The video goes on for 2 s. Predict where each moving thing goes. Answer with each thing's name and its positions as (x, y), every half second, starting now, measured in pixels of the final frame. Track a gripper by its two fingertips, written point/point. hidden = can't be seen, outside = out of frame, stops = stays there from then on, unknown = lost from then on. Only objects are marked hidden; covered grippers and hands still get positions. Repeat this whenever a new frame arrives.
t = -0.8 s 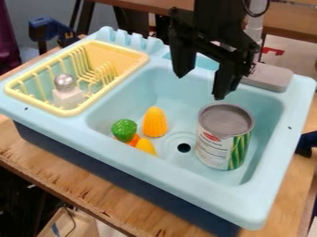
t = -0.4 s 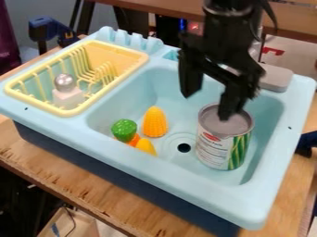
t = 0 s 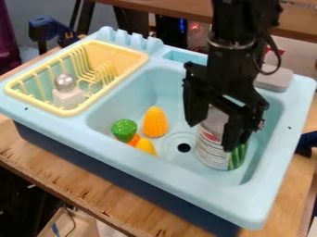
green bean can: (224, 137) (222, 136) (221, 135) (212, 128) (202, 121)
black robot gripper: (194, 124)/(228, 149) (198, 124)/(229, 148) (205, 120)/(235, 145) (202, 108)/(229, 136) (195, 95)/(223, 123)

